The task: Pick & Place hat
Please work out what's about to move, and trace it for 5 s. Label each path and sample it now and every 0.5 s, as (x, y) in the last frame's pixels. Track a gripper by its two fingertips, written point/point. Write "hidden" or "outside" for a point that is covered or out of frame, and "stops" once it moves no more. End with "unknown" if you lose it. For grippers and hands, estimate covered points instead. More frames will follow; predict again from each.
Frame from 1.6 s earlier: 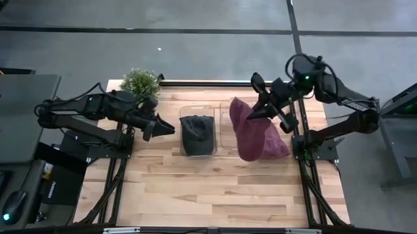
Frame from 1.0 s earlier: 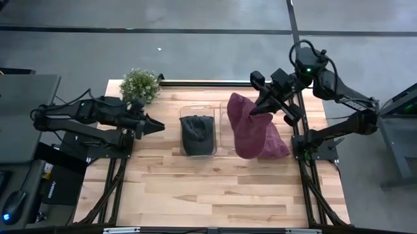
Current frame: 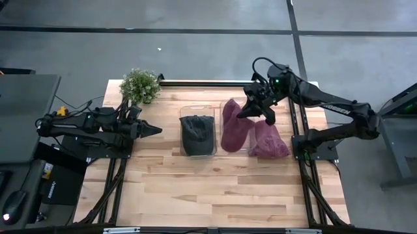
robot's right gripper: (237, 116)/(237, 116) (237, 113)/(237, 113) (237, 117)/(237, 117) (234, 121)/(234, 121) (238, 118)/(238, 118) (242, 116)/(242, 116) (243, 116)/(243, 116) (243, 119)/(243, 115) (240, 122)/(239, 115) (240, 117)/(240, 109) (235, 108)/(235, 100)

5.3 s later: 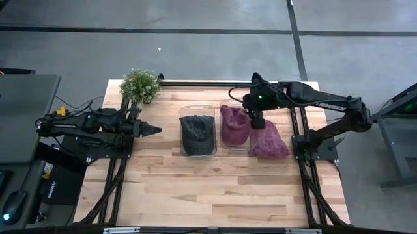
maroon baseball cap: (268, 140) (268, 140) (268, 140) (268, 140) (268, 140) (268, 140) (268, 140) (269, 140) (274, 133) (272, 130) (265, 133)
robot's left gripper: (162, 129)/(162, 130) (161, 133)/(161, 134) (160, 138)/(160, 139) (159, 142)/(158, 143) (158, 144)/(157, 146) (157, 147)/(156, 148) (157, 147)/(156, 148) (157, 147)/(156, 148) (157, 147)/(156, 148) (157, 147)/(156, 148) (158, 144)/(158, 145)
robot's right gripper: (243, 113)/(244, 103) (265, 144)/(265, 135) (273, 158)/(279, 152) (269, 151)/(277, 148) (269, 146)/(282, 142) (265, 147)/(277, 144) (269, 146)/(273, 145) (270, 145)/(270, 145) (279, 134)/(279, 134) (279, 131)/(279, 131) (277, 130)/(277, 130)

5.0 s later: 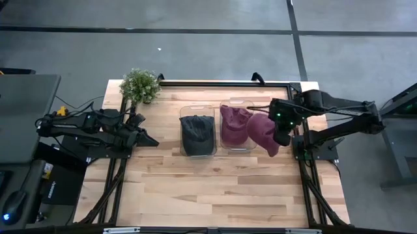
maroon baseball cap: (265, 133) (258, 129) (251, 116) (242, 113) (237, 114) (237, 117) (236, 121) (235, 123) stops
robot's left gripper: (158, 144)/(158, 145) (160, 139)/(160, 140) stops
robot's right gripper: (277, 130)/(277, 130) (267, 124)/(267, 124) (258, 112)/(258, 112) (249, 107)/(249, 107) (244, 109)/(244, 109) (242, 111)/(242, 111) (240, 117)/(240, 117) (237, 121)/(237, 121) (236, 123)/(236, 123) (236, 126)/(236, 126) (235, 126)/(235, 126)

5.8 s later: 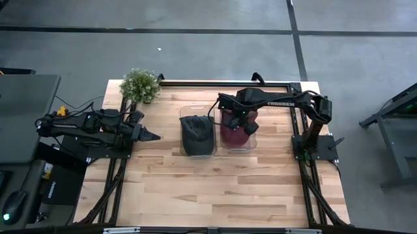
robot's right gripper: (237, 121)/(237, 121) (237, 121)/(237, 121) (234, 123)/(234, 123) (235, 124)/(235, 124) (236, 128)/(233, 123) (235, 115)/(231, 105) (243, 117)/(246, 107) (254, 112)/(254, 112) (253, 119)/(253, 119) (257, 118)/(257, 118) (251, 118)/(251, 118)

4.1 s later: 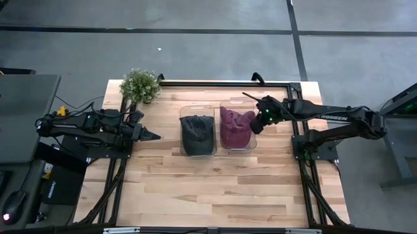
robot's left gripper: (160, 137)/(161, 137) (160, 137)/(161, 137) (160, 137)/(161, 137) (160, 138)/(160, 138) (160, 138)/(160, 138) (161, 135)/(161, 135) (161, 133)/(161, 133) (148, 123)/(146, 124) (156, 126)/(154, 128) (162, 126)/(160, 127) (163, 129)/(163, 131)
robot's right gripper: (254, 120)/(254, 120) (257, 117)/(257, 117) (250, 118)/(250, 118) (249, 118)/(249, 118) (251, 115)/(251, 115) (253, 109)/(253, 109) (267, 108)/(267, 108) (270, 112)/(270, 112) stops

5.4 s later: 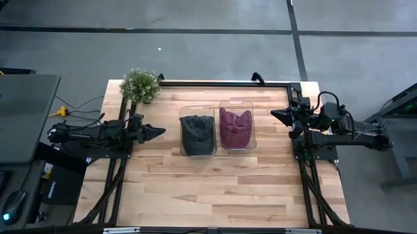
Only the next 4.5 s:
robot's right gripper: (270, 113)/(270, 113) (263, 120)/(263, 120) (257, 127)/(257, 127) (257, 130)/(257, 130) stops

